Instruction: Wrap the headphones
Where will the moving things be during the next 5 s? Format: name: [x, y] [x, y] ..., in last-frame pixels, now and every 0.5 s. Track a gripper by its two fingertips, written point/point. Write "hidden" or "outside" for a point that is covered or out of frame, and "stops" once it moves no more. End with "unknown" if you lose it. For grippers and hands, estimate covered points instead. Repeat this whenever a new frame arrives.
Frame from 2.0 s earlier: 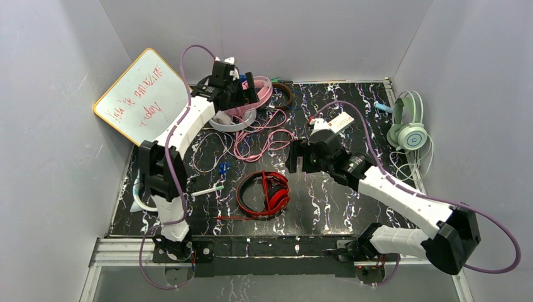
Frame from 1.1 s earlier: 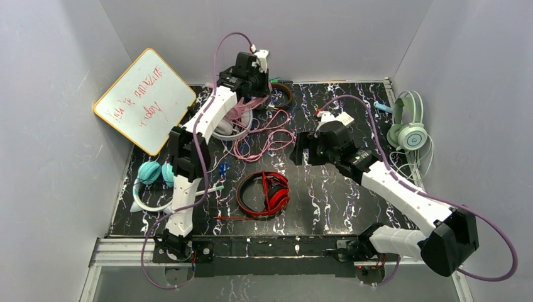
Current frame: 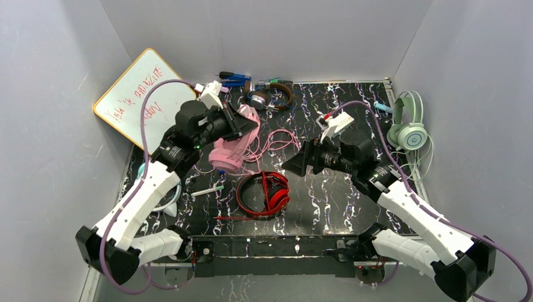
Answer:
pink headphones: [234, 141] [228, 146] [231, 145] [247, 148] [280, 140] [291, 143] [284, 152] [281, 152] [281, 153] [280, 154] [272, 152]
robot's left gripper: [256, 123]/[257, 123] [249, 129]/[249, 129] [250, 125]/[251, 125] [245, 125]/[250, 121] [218, 134]/[239, 124] [214, 159]/[235, 149] [221, 164]/[243, 156] [237, 145]/[260, 141] [253, 128]/[277, 132] [255, 126]/[268, 132] [252, 125]/[267, 133]
robot's right gripper: [282, 164]/[296, 159] [263, 167]/[270, 163] [236, 159]/[241, 149] [232, 152]/[232, 152] [261, 140]/[262, 140] [275, 157]/[276, 156] [268, 161]/[284, 151] [283, 158]/[303, 154] [299, 146]/[320, 146] stops

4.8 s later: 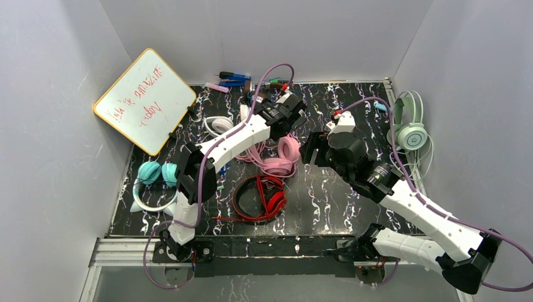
robot's left gripper: [253, 123]/[266, 130] [249, 130]/[266, 137] [238, 143]/[252, 145] [237, 139]/[252, 140] [234, 136]/[249, 136] [234, 137]/[249, 137] [238, 135]/[252, 136] [244, 138]/[245, 138] [237, 130]/[237, 130] [231, 130]/[243, 130] [234, 127]/[246, 127]
robot's right gripper: [300, 147]/[321, 148] [300, 148]/[321, 148] [298, 149]/[319, 148] [282, 146]/[303, 146] [277, 139]/[289, 141] [290, 154]/[299, 156] [291, 154]/[301, 156] [291, 154]/[300, 156] [292, 139]/[308, 141] [283, 146]/[299, 150] [281, 146]/[297, 151]

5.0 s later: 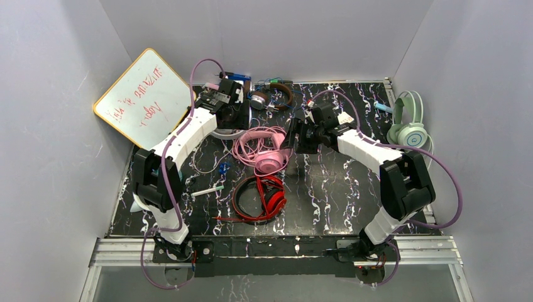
pink headphones: [264, 150] [264, 150] [264, 150] [264, 149] [264, 148] [261, 141] [252, 108] [262, 97] [267, 91] [269, 93] [273, 107]
robot's left gripper: [234, 127]/[246, 127] [234, 128]/[249, 127] [231, 130]/[250, 129] [232, 132]/[251, 132] [240, 138]/[252, 139] [240, 140]/[241, 140] [213, 109]/[214, 109] [234, 109]/[234, 109] [242, 110]/[243, 109] [244, 110]/[244, 109] [248, 120]/[249, 120]
robot's right gripper: [281, 146]/[297, 151] [284, 146]/[301, 151] [278, 140]/[295, 144] [286, 150]/[300, 152] [287, 151]/[301, 153] [288, 151]/[305, 152] [302, 140]/[321, 138] [291, 154]/[303, 144] [284, 152]/[291, 138] [268, 131]/[270, 119] [273, 113]/[273, 112]

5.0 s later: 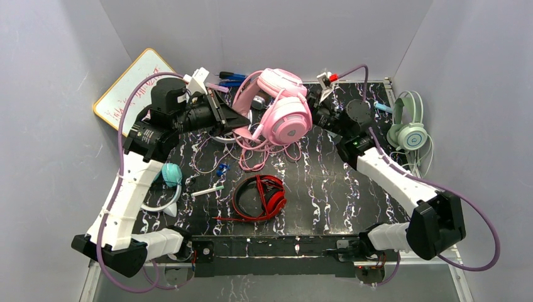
pink headphones: [273, 108] [276, 104] [274, 94] [253, 86] [232, 79] [220, 88] [228, 94] [239, 77] [249, 68] [260, 73] [279, 97]
robot's left gripper: [249, 121]/[249, 121] [250, 123]/[251, 123] [259, 114]/[259, 113] [256, 83]/[256, 82] [203, 60]/[203, 60] [181, 93]/[182, 93] [192, 94]/[192, 94] [224, 107]/[225, 106] [241, 99]/[241, 98] [247, 98]/[247, 97] [270, 119]/[270, 119]
robot's right gripper: [274, 111]/[274, 111] [270, 113]/[270, 113] [254, 136]/[255, 134] [237, 155]/[237, 154] [231, 170]/[232, 170] [232, 144]/[232, 144] [240, 150]/[240, 150] [257, 176]/[257, 176] [242, 175]/[242, 175] [257, 136]/[257, 136] [255, 137]/[255, 137]

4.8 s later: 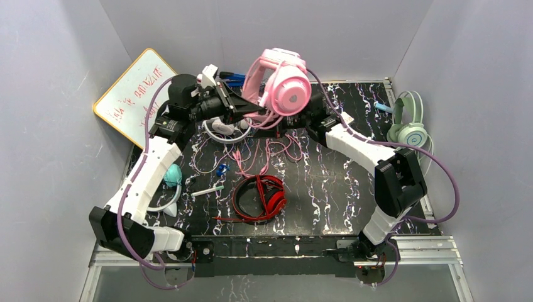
pink headphones: [276, 88] [285, 116] [288, 135] [279, 157] [281, 136] [279, 81] [266, 62] [256, 63] [253, 62] [258, 74] [267, 102]
robot's left gripper: [259, 109]/[259, 108] [268, 136]/[268, 136] [256, 138]/[257, 139] [254, 137]/[255, 137] [253, 121]/[254, 121] [255, 94]/[255, 94] [247, 88]/[247, 87] [236, 92]/[236, 91] [232, 89]/[232, 89] [238, 88]/[238, 88] [247, 118]/[247, 118]
robot's right gripper: [254, 135]/[254, 135] [268, 125]/[268, 125] [277, 126]/[278, 126] [282, 128]/[284, 123] [281, 135]/[284, 129] [279, 145]/[280, 141] [279, 147]/[280, 145] [282, 140]/[288, 135] [288, 148]/[301, 144] [289, 143]/[290, 143] [288, 113]/[288, 113]

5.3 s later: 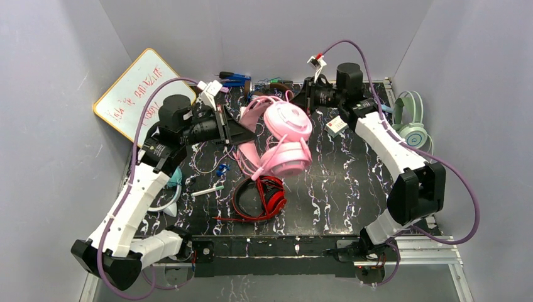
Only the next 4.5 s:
pink headphones: [275, 137] [283, 170] [253, 147] [244, 124] [243, 113] [239, 112] [235, 110] [237, 117] [242, 129] [242, 108]
robot's left gripper: [255, 135]/[255, 135] [259, 162]/[259, 162] [216, 139]/[217, 139] [210, 123]/[211, 122] [208, 118]/[208, 118] [212, 106]/[213, 105] [209, 119]/[210, 119] [216, 128]/[216, 127] [215, 141]/[216, 140] [219, 125]/[220, 124]
robot's right gripper: [283, 107]/[283, 106] [284, 102]/[284, 102] [288, 108]/[288, 108] [260, 128]/[261, 128] [259, 145]/[260, 145] [255, 154]/[256, 154] [247, 119]/[247, 118] [215, 104]/[216, 104] [228, 101]/[229, 101] [226, 157]/[227, 157]

